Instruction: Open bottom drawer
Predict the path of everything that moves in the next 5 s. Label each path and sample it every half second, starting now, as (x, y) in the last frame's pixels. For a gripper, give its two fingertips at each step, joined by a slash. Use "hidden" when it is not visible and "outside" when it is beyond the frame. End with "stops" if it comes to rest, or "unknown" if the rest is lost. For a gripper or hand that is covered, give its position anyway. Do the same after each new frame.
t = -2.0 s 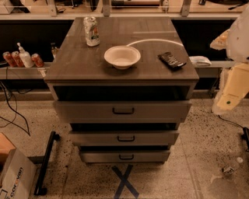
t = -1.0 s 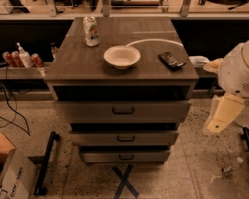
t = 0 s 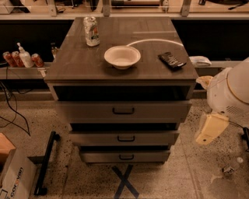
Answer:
robot gripper with yellow fingers: (196, 80)/(196, 142) (189, 92)/(185, 154) (178, 103)/(169, 162) (172, 113)/(160, 166) (170, 119)/(158, 169) (167, 129)/(154, 177) (166, 141)/(149, 184) (166, 148)/(147, 186) (167, 155)/(148, 189) (165, 156)/(145, 189) (163, 157)/(142, 188)

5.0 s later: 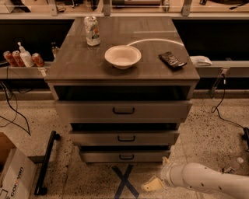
robot gripper with yellow fingers: (163, 157)/(142, 188) (160, 157)/(139, 185) (158, 155)/(138, 180) (159, 154)/(139, 176) (159, 153)/(140, 173) (158, 148)/(139, 166) (157, 147)/(138, 164) (155, 147)/(136, 163) (153, 147)/(134, 162) (151, 151)/(137, 163) (148, 155)/(140, 164)

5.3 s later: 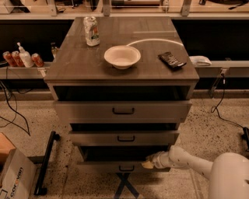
gray drawer with black handle: (125, 161) (125, 160) (125, 159) (125, 160) (125, 162) (125, 163) (125, 165) (125, 166) (125, 166) stops
robot gripper with yellow fingers: (147, 158)/(142, 164) (149, 156)/(141, 165) (153, 156)/(140, 171) (156, 158)/(139, 179) (156, 162)/(140, 185) (155, 164)/(142, 184) (153, 168)/(144, 182) (151, 172)/(146, 180) (151, 172)/(145, 181) (153, 172)/(142, 184) (154, 174)/(138, 197)

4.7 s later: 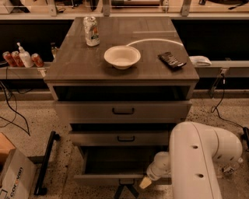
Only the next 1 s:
robot gripper with yellow fingers: (154, 172)/(140, 187) (155, 176)/(139, 197) (155, 181)/(140, 197)

